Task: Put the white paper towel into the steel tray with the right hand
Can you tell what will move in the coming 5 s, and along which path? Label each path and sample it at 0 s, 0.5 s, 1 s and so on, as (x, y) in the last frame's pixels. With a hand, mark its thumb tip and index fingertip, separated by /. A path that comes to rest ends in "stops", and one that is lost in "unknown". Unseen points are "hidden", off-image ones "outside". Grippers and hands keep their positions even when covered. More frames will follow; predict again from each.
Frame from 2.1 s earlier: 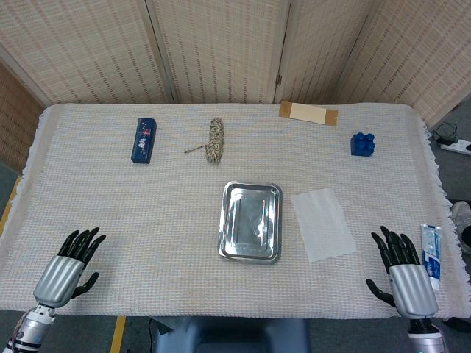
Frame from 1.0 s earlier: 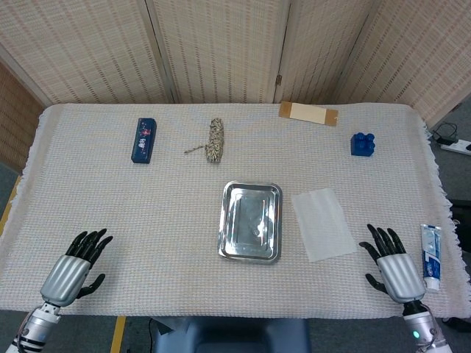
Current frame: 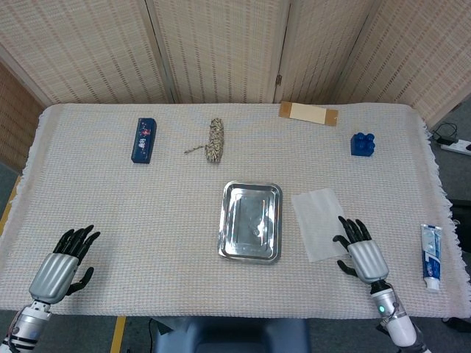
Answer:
white paper towel: (323, 224) (323, 223) (321, 216) (316, 206) (298, 195) (274, 180) (247, 210) (235, 224) (230, 228) stops
right robot hand: (339, 261)/(333, 240) (336, 254)/(332, 241) (337, 241)/(333, 235) (336, 219)/(333, 217) (323, 185)/(320, 182) (299, 171)/(296, 167) (273, 223)/(269, 218) (259, 243)/(255, 238) (254, 254)/(244, 229) (256, 261)/(241, 232) (257, 261)/(239, 233)

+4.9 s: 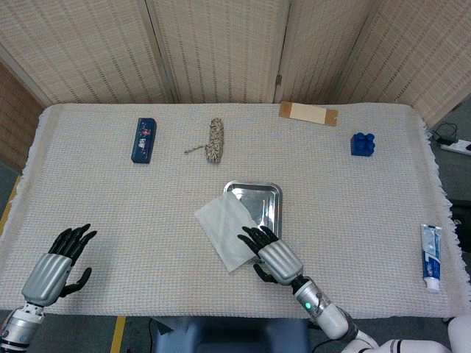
white paper towel: (230, 231) (230, 231) (230, 231) (232, 230) (235, 230) (244, 229) (253, 229) (257, 229) (258, 229) (255, 228) (251, 225)
right robot hand: (255, 265)/(238, 236) (264, 242)/(247, 218) (256, 235)/(243, 217) (249, 234)/(237, 220) (253, 234)/(241, 221) (264, 236)/(252, 222) (271, 238)/(259, 223) (270, 238)/(256, 223) (276, 255)/(261, 241) (273, 264)/(258, 252) (264, 261)/(249, 249)

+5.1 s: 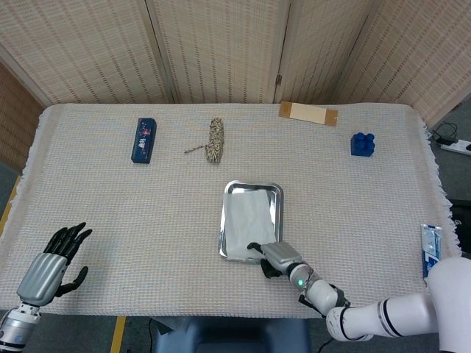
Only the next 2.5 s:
right robot hand: (263, 260)/(247, 248) (265, 254)/(252, 240) (261, 257)/(246, 242) (260, 256)/(245, 241) (279, 247)/(263, 225) (336, 244)/(322, 212)

